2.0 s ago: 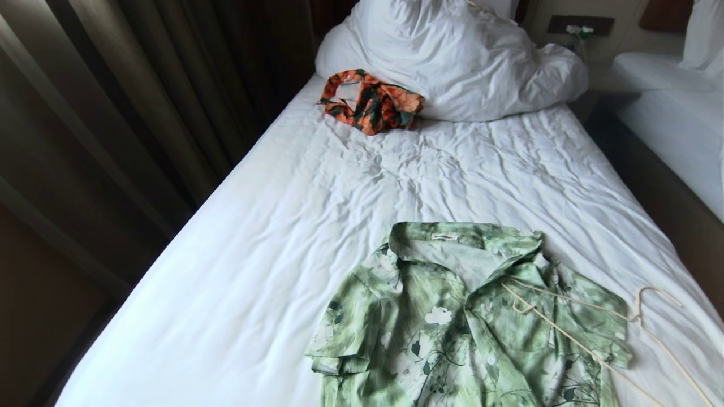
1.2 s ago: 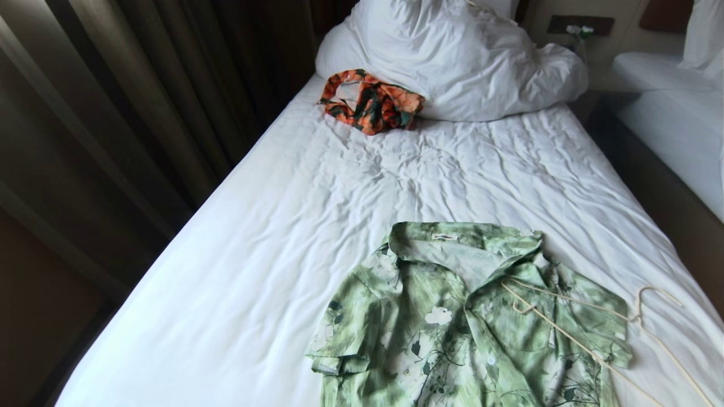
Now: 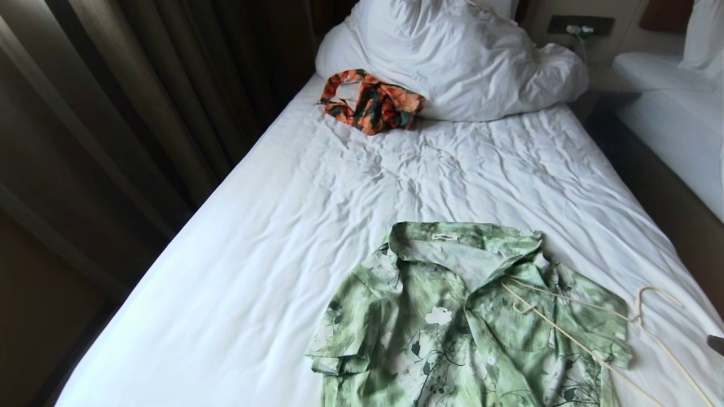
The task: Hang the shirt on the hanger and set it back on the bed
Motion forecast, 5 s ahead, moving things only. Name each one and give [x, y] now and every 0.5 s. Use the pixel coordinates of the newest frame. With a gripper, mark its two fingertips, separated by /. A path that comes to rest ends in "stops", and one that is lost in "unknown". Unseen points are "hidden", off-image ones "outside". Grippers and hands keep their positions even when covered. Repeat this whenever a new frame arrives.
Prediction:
robot's right gripper: [702, 333]/[703, 333] [649, 324]/[650, 325] [687, 345]/[688, 346] [691, 360]/[692, 360] [682, 348]/[691, 355] [668, 350]/[680, 364] [646, 341]/[653, 358] [635, 343]/[643, 357] [621, 346]/[631, 354] [617, 343]/[624, 349] [624, 345]/[624, 345]

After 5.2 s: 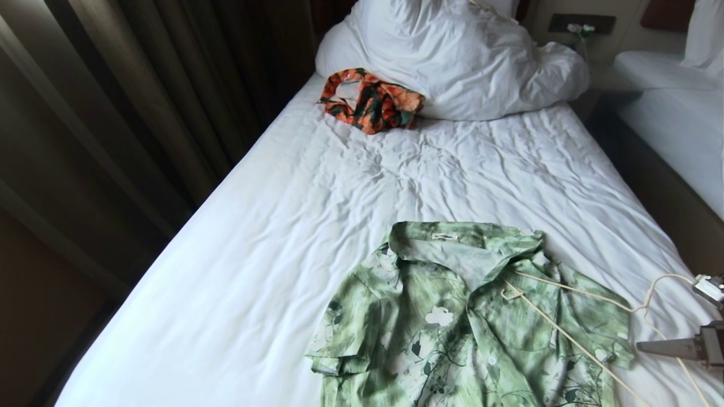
cream wire hanger: [624, 333] [629, 311] [633, 288] [623, 267] [604, 248] [591, 230] [605, 223] [611, 221] [615, 219] [621, 216] [623, 217]
robot's left gripper: outside outside outside outside outside outside outside [34, 397]/[35, 397] [221, 295]/[222, 295] [371, 266]/[372, 266] [405, 266]/[406, 266]
robot's right gripper: [631, 342]/[632, 342] [648, 325]/[649, 325] [653, 294]/[654, 293] [635, 271]/[635, 270] [594, 245]/[594, 242] [595, 239]/[594, 237] [612, 230]/[612, 228] [622, 229]/[621, 227] [628, 227]/[627, 225] [635, 223]/[635, 221] [638, 224]/[637, 222]

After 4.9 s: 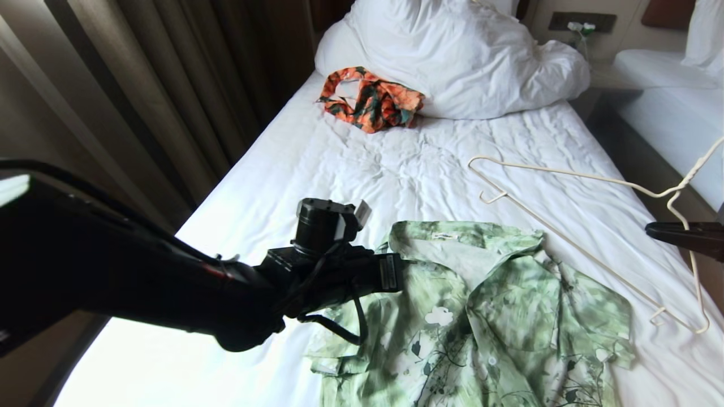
cream wire hanger: [623, 217] [623, 217] [626, 222] [621, 224] [608, 229] [575, 235] [550, 247] [530, 266] [524, 274] [519, 281] [515, 288]
robot's left gripper: [401, 266]/[402, 266] [394, 263]/[414, 260] [388, 250]/[422, 244] [390, 246]/[422, 240] [404, 239]/[405, 239] [393, 224]/[394, 223] [388, 206]/[390, 205] [399, 196]/[401, 195] [455, 191]/[457, 191] [543, 198]/[547, 198] [572, 213]/[576, 213]
robot's right gripper: [638, 225]/[637, 223] [637, 225]/[636, 223] [636, 229]/[636, 228] [631, 231]/[630, 229] [617, 236]/[616, 234] [577, 240]/[576, 239] [551, 249]/[550, 248] [539, 268]/[539, 266] [514, 267]/[514, 265] [519, 252]/[518, 250] [521, 256]/[520, 254]

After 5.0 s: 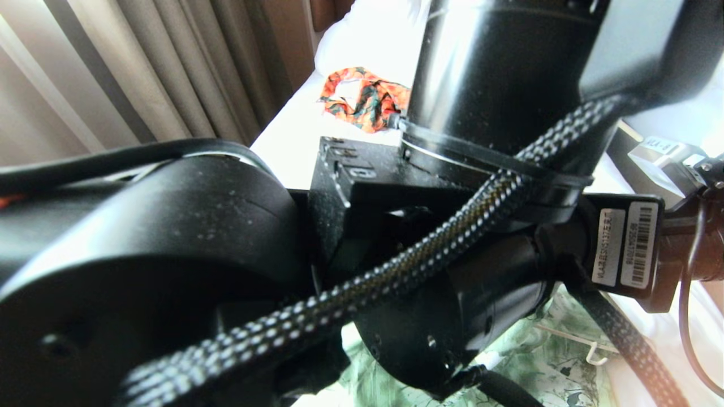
cream wire hanger: [515, 288] hidden hidden [515, 277] hidden hidden [531, 294] [529, 292] [527, 290] [524, 288] [519, 285]
green floral shirt: [475, 322] [479, 324] hidden hidden hidden hidden hidden hidden hidden [483, 340] [481, 339]
robot's left gripper: [572, 213]/[576, 213] [552, 243]/[633, 262] [551, 240]/[703, 277] [550, 254]/[695, 317] [473, 231]/[582, 292] [511, 207]/[647, 275] [406, 221]/[518, 281] [341, 235]/[437, 275] [314, 261]/[328, 266] [349, 296]/[350, 297] [372, 329]/[410, 349]
robot's right gripper: [521, 256]/[520, 254] [521, 255]/[519, 253] [512, 260]/[511, 257] [519, 264]/[518, 262] [521, 272]/[519, 270] [515, 276]/[514, 274] [513, 280]/[512, 277] [514, 277]/[513, 274] [515, 277]/[514, 275] [516, 276]/[515, 274] [510, 272]/[509, 269]

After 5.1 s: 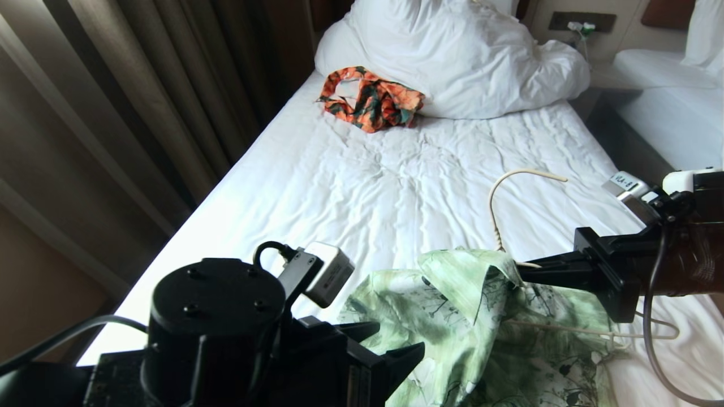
robot's left gripper: [376, 327]/[419, 348] [407, 315]/[470, 343] [421, 296]/[494, 324] [411, 251]/[486, 273] [407, 248]/[487, 271] [421, 321]/[506, 363] [456, 317]/[549, 358] [445, 270]/[536, 294] [456, 240]/[558, 257] [486, 226]/[590, 240] [482, 235]/[580, 252]

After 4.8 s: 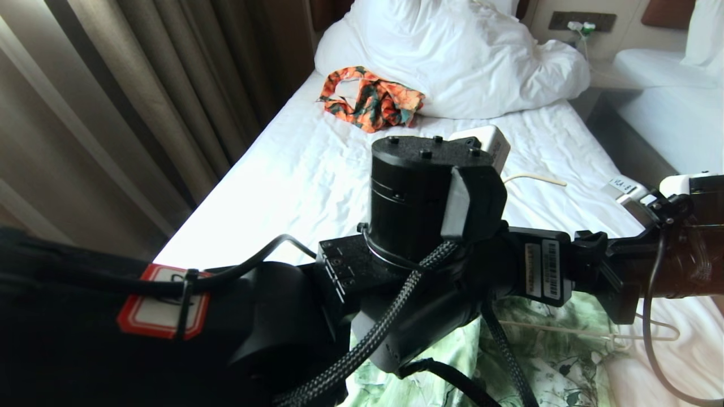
robot's left gripper: [492, 225]/[595, 239] [454, 229]/[544, 242] [444, 240]/[524, 263] [436, 231]/[508, 270] [423, 236]/[487, 285] [417, 242]/[473, 292] [413, 237]/[464, 283] [435, 237]/[486, 285] [452, 242]/[505, 292] [463, 255]/[495, 287] [474, 268]/[481, 275]

